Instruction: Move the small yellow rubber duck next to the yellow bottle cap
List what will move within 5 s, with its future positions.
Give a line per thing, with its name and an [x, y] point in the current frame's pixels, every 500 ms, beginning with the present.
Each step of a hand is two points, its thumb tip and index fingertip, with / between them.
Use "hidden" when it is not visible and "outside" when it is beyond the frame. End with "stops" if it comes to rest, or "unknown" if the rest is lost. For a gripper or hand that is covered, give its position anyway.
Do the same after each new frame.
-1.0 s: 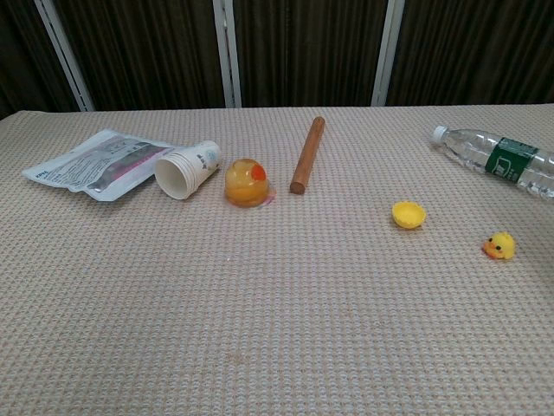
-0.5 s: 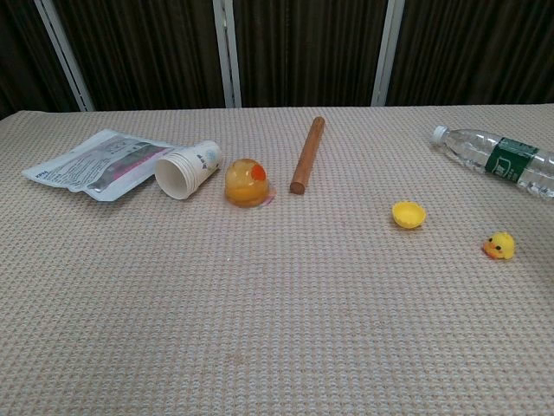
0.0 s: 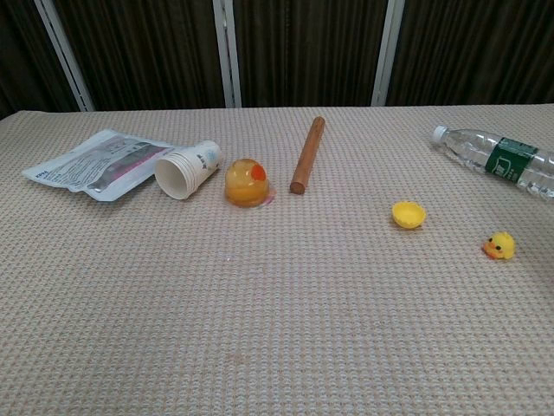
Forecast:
small yellow rubber duck: [499, 246] [499, 246] [499, 246] [499, 246] [499, 246] [499, 246] [500, 247] [501, 249] [496, 244] [465, 229] [415, 209]
five-fingered robot hand: outside outside [546, 198]/[513, 106] [511, 250]/[484, 166] [502, 264]/[482, 208] [497, 272]/[483, 226] [498, 270]/[493, 233] [494, 265]/[494, 236] [488, 259]/[490, 230] [458, 245]/[458, 215] [410, 225]/[409, 196]

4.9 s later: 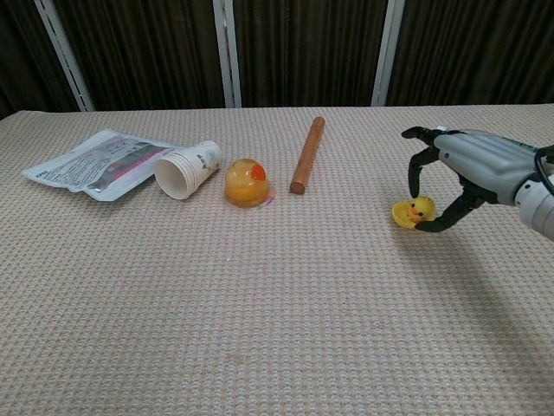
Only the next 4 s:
small yellow rubber duck: [421, 210] [394, 205] [386, 208] [398, 206] [408, 207] [411, 207] [411, 205] [413, 202] [414, 201]
five-fingered robot hand: [415, 226]/[415, 197] [386, 221]/[385, 192] [379, 224]/[377, 196] [391, 221]/[389, 194] [401, 222]/[400, 195] [405, 222]/[403, 196] [404, 220]/[402, 194] [409, 217]/[402, 188] [428, 208]/[404, 143]

